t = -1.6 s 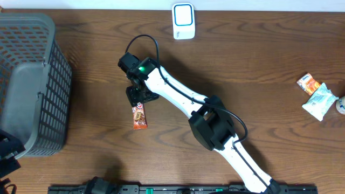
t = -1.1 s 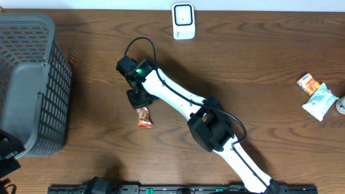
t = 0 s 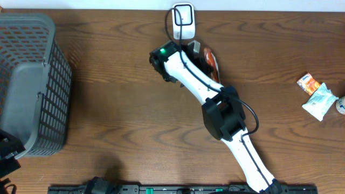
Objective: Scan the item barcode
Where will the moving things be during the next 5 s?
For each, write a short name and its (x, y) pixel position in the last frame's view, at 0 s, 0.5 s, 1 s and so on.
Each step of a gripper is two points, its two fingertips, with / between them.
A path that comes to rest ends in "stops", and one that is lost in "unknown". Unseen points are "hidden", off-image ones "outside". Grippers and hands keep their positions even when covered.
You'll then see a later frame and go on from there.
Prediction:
red snack bar: (212, 68) (199, 77) (185, 87) (171, 96) (171, 96) (170, 105) (170, 109) (171, 112) (169, 117) stops
robot's right gripper: (213, 69)/(213, 69) (205, 58)/(205, 58) (185, 87)/(185, 87) (152, 114)/(169, 116) (152, 89)/(152, 89) (168, 95)/(168, 95) (160, 102)/(160, 102) (161, 115)/(161, 115) (159, 121)/(159, 121) (157, 112)/(176, 106) (171, 111)/(185, 95)

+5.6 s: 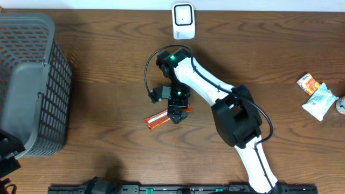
red snack bar: (168, 115) (168, 115) (169, 121) (170, 127) (157, 119) (152, 111) (148, 106) (146, 93) (146, 65) (147, 37) (177, 14)
robot's right gripper: (176, 123)/(177, 103) (171, 124)/(169, 105) (171, 125)/(170, 118) (172, 127)/(172, 127) (159, 120)/(159, 120) (150, 115)/(150, 115) (153, 102)/(153, 102) (148, 106)/(148, 106) (142, 100)/(142, 100) (163, 36)/(163, 36) outside

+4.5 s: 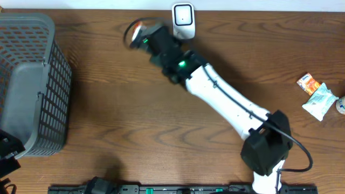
red snack bar: (147, 37) (177, 14) (189, 15) (195, 20) (202, 19) (205, 22) (208, 24) hidden (309, 107) stops
small orange packet: (309, 84) (309, 84) (309, 84) (309, 84) (309, 84) (309, 84) (309, 84) (310, 84) (314, 85) stops
pale teal pouch: (320, 102) (320, 102) (320, 102) (320, 102) (320, 102) (320, 102) (320, 102) (322, 102) (327, 102) stops
robot's right gripper: (163, 36)/(163, 36) outside (192, 14)/(192, 14) (196, 21)/(196, 21) (202, 20)/(202, 20) (200, 22)/(200, 22) (228, 33)/(228, 33) (283, 72)/(283, 72) (304, 99)/(305, 99) (297, 59)/(323, 70) (329, 46)/outside

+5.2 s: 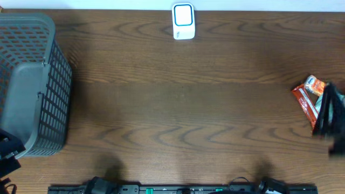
robot's left gripper: outside outside outside outside outside outside outside outside outside/(13, 102) (46, 90)/(89, 84) (77, 99)/(112, 98)
robot's right gripper: (331, 83)/outside outside outside (285, 149)/(332, 140) (257, 106)/(294, 100) (248, 107)/(280, 102) (246, 111)/(275, 108) stops

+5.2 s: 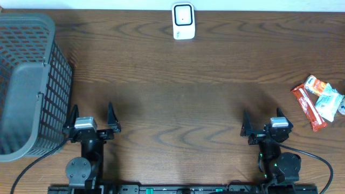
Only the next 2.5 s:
robot's left gripper: (83, 101)/(115, 101) (92, 106)/(122, 108) stops

